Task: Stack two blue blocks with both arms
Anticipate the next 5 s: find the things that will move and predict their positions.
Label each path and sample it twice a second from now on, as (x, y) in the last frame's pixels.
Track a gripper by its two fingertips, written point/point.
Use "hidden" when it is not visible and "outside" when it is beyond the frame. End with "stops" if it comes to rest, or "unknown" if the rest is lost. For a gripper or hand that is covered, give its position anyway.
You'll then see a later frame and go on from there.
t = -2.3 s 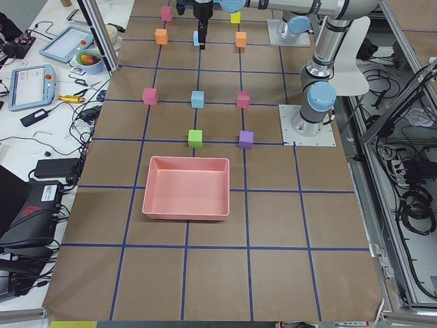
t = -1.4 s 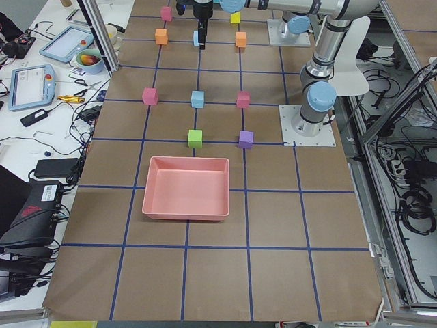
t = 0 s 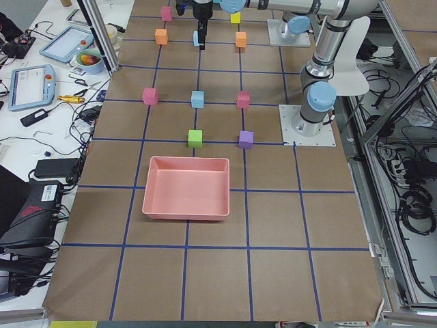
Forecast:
right gripper: (202, 49)/(202, 42) (202, 49)/(202, 42) (202, 49)/(202, 42) (202, 50)/(202, 42) (201, 54)/(201, 47) (199, 65)/(199, 57) (197, 82)/(197, 74) (196, 95)/(196, 87) (197, 98)/(197, 90) (198, 100)/(197, 92) (199, 102)/(198, 94)
left gripper: outside outside outside outside outside outside outside (195, 38)/(195, 32) (195, 42)/(195, 36) (194, 46)/(194, 40) (194, 50)/(194, 44)

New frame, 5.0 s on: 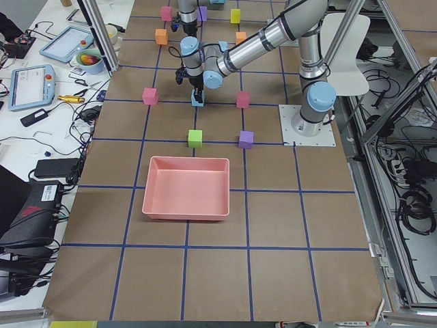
light blue block: (197, 98) (194, 90) (190, 81) (189, 72) (192, 65) (195, 57) stops
right gripper: (199, 102)/(198, 94) (196, 93)/(195, 86) (192, 84)/(191, 77) (192, 76)/(190, 69) (195, 68)/(194, 61) (198, 61)/(197, 54) (200, 58)/(198, 51) (200, 60)/(199, 52) (201, 61)/(200, 54) (203, 53)/(202, 45) (206, 40)/(205, 33)
left gripper: (194, 50)/(194, 44) (195, 54)/(195, 47) (197, 58)/(197, 51) (198, 56)/(198, 49) (197, 46)/(197, 40) (197, 37)/(197, 31) outside outside outside outside outside

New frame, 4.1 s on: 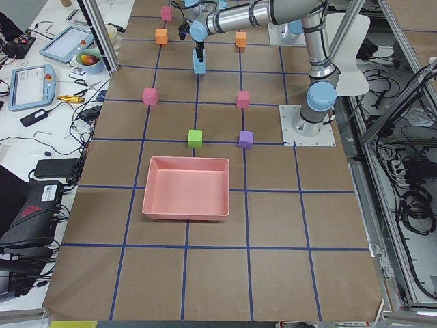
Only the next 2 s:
right gripper: (201, 61)/(200, 54) (204, 49)/(203, 42) (207, 37)/(206, 30) (206, 37)/(205, 30) (203, 41)/(203, 34)

